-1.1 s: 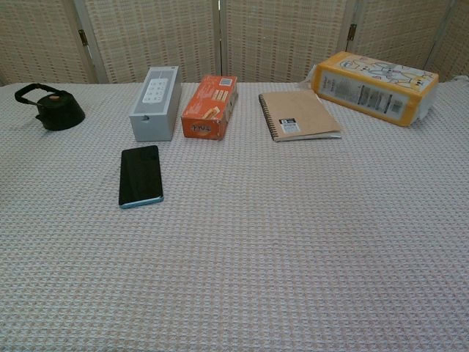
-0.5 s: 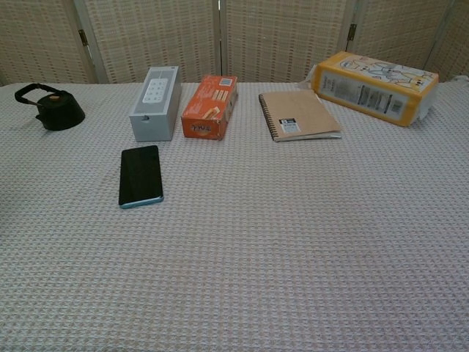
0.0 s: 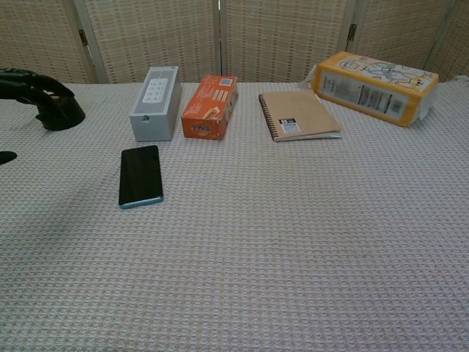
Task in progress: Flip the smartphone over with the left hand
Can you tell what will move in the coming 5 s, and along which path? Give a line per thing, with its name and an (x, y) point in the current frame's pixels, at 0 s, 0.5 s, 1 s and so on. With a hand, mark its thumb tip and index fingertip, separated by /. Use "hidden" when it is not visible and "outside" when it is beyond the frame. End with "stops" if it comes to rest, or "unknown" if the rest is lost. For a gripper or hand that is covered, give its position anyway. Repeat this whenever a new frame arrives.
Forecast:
blue smartphone with black screen: (141, 176) (141, 176) (141, 176) (141, 176) (138, 177) (130, 180) (122, 192) stops
left robot hand: (15, 155)/(73, 96) (92, 176)/(145, 143) (140, 170)/(176, 155) (162, 159)/(182, 157) (153, 156)/(165, 159) (135, 153)/(143, 157) (114, 168)/(121, 171) (104, 191)/(137, 162) (122, 201)/(156, 171) (128, 207)/(161, 178) (129, 212)/(161, 182)

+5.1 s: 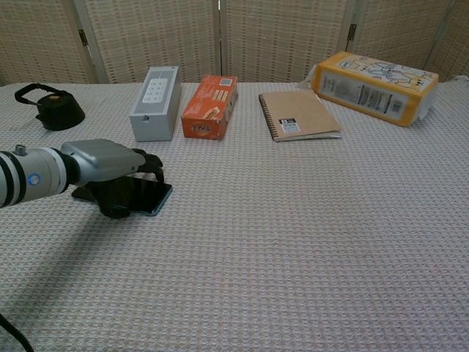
blue smartphone with black screen: (122, 192) (122, 192) (127, 188) (167, 179) (174, 170) (154, 157) (135, 150) (124, 153) (125, 168) (128, 176) (128, 176)
left robot hand: (129, 213)/(161, 183) (130, 213)/(162, 183) (135, 208)/(164, 176) (167, 194)/(198, 155) (170, 180)/(198, 141) (146, 163)/(166, 125) (123, 153)/(136, 116) (102, 157)/(115, 117) (86, 154)/(103, 113) (46, 136)/(62, 93) (0, 117)/(11, 70)

